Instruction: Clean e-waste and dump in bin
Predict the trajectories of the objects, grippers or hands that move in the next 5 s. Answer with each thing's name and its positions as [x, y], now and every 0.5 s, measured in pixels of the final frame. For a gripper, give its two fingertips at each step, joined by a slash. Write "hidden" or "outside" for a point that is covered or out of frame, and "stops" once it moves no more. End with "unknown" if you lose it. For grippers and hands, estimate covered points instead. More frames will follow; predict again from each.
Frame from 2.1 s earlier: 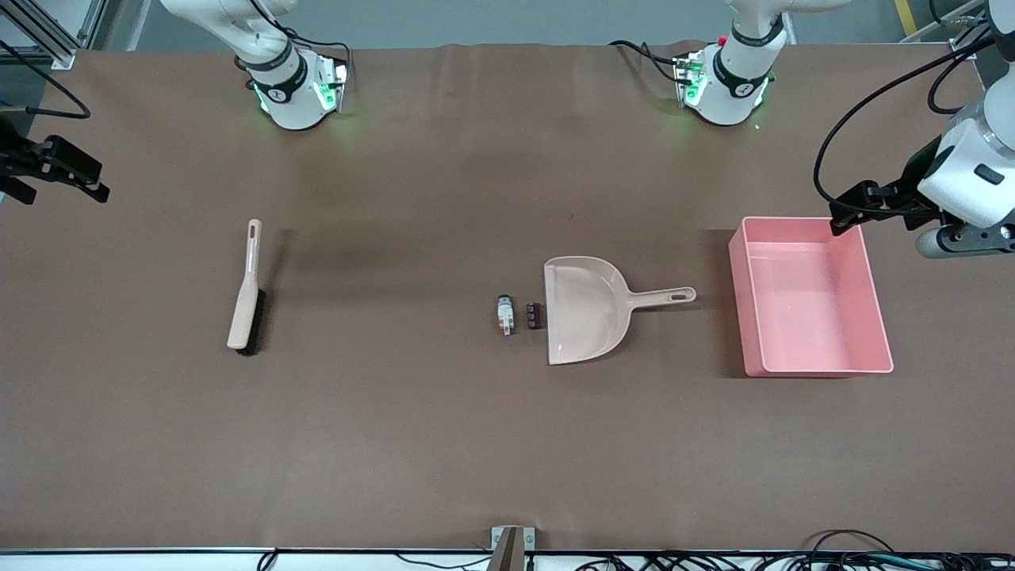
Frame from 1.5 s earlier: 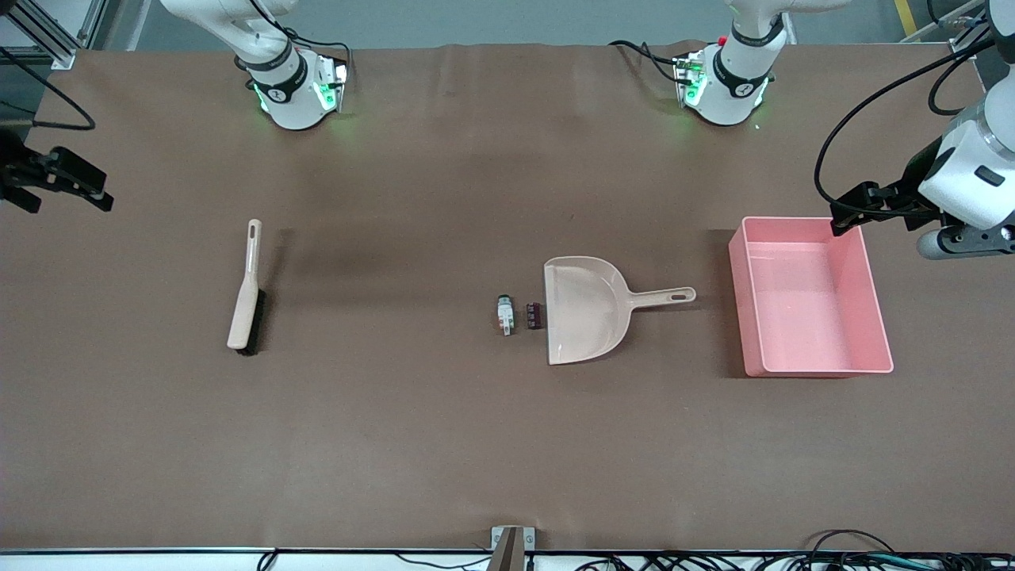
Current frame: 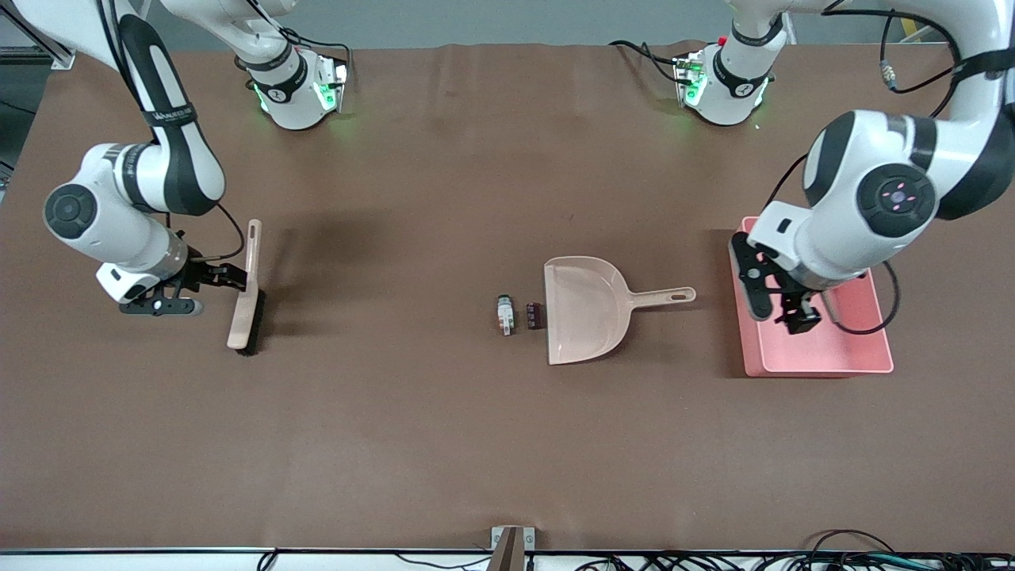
beige hand brush: [247, 293] [247, 293] [247, 293] [251, 294] [269, 294] [305, 292] [376, 281] [438, 276] [475, 279] [496, 279] [520, 275]
small grey electronic switch: [506, 314] [506, 314] [506, 314] [506, 314] [506, 314] [506, 314] [506, 314] [506, 314] [506, 314] [513, 314] [535, 316]
robot's left gripper: [762, 270]/[778, 320] [711, 279]/[721, 325] [684, 273]/[694, 316] [675, 272]/[684, 313] [661, 277]/[669, 317] [643, 278]/[651, 317] [641, 281]/[649, 319] [642, 288]/[647, 315] [640, 291]/[644, 310] stops
robot's right gripper: [198, 288]/[242, 287] [213, 290]/[254, 289] [225, 292]/[265, 291] [240, 294]/[258, 293] [250, 295]/[268, 294] [297, 294]/[316, 293] [372, 281]/[391, 281] [432, 277]/[451, 278] [464, 283]/[482, 283] [489, 281]/[506, 282] [514, 276]/[531, 276]

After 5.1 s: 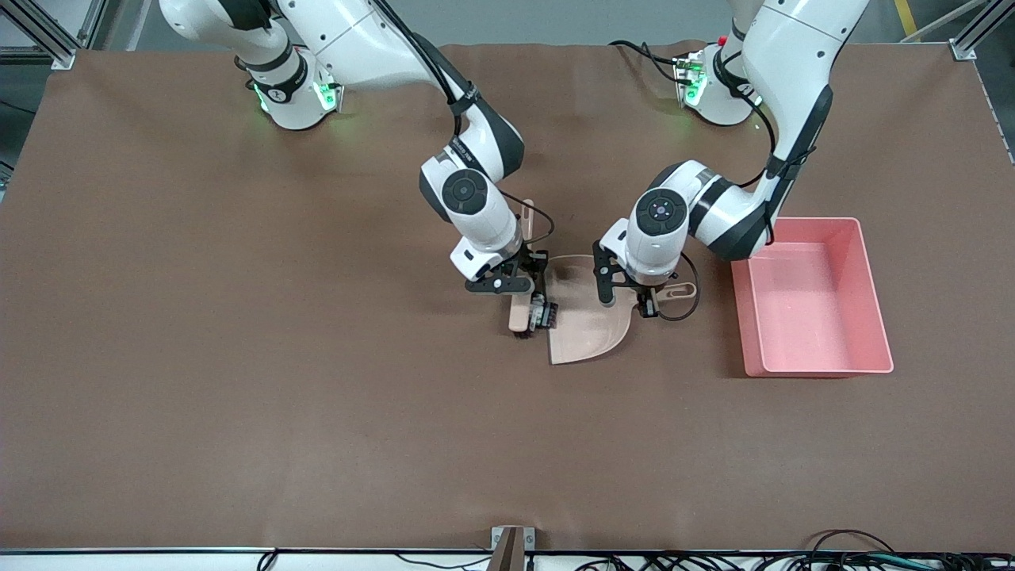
beige hand brush: [523, 274] [539, 267] [555, 257] [530, 265] [440, 289] [319, 310] [256, 305] [234, 288] [230, 281] [237, 280] [244, 281]
beige dustpan: [599, 306] [599, 306] [599, 306] [604, 307] [632, 305] [711, 283] [839, 250] [875, 256] [856, 265] [802, 276] [706, 289]
small grey electronic switch: [538, 316] [552, 314] [569, 308] [579, 307] [603, 303] [673, 278] [793, 245] [808, 265] [760, 294] [762, 293] [769, 295]
dark cylindrical capacitor: [550, 316] [566, 316] [612, 325] [618, 326] [634, 321] [682, 293] [809, 264] [828, 280] [760, 285] hidden [817, 328]
robot's left gripper: [639, 294]/[642, 308] [639, 294]/[641, 308] [639, 294]/[642, 308] [644, 296]/[646, 311] [669, 296]/[672, 311] [750, 272]/[753, 288] [895, 241]/[897, 257] [933, 240]/[937, 257] [932, 244]/[936, 261] [844, 259]/[849, 276] [752, 286]/[753, 301]
robot's right gripper: [516, 275]/[534, 275] [533, 270]/[550, 270] [550, 259]/[567, 257] [531, 268]/[549, 267] [432, 293]/[452, 293] [299, 316]/[320, 315] [250, 306]/[269, 306] [220, 289]/[238, 289] [223, 282]/[240, 282] [231, 279]/[248, 279] [221, 292]/[252, 290]

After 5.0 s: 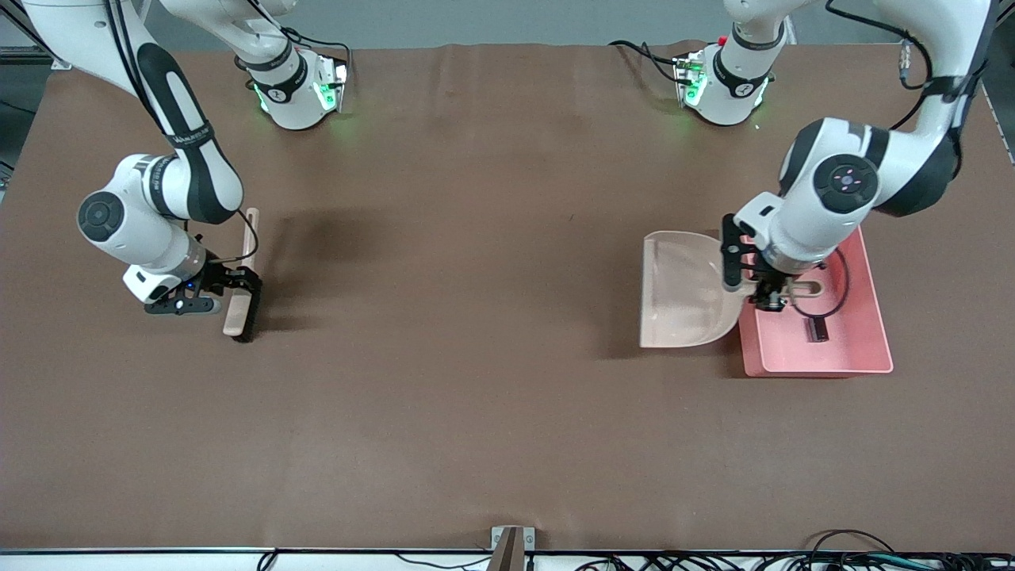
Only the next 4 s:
beige dustpan: [706, 289] [640, 293] [611, 307] stops
dark cylindrical capacitor: [817, 328] [836, 328] stops
robot's left gripper: [752, 286]/[753, 301] [681, 288]/[682, 303] [652, 299]/[653, 313] [643, 293]/[647, 316] [634, 296]/[655, 335] [679, 291]/[725, 324] [793, 285]/[857, 307] [854, 210]/[928, 219] [861, 201]/[936, 199]
robot's right gripper: [221, 292]/[252, 290] [173, 302]/[219, 297] [103, 273]/[159, 266] [36, 228]/[101, 221] [26, 199]/[91, 198] [17, 202]/[83, 201] [8, 201]/[77, 202] stops

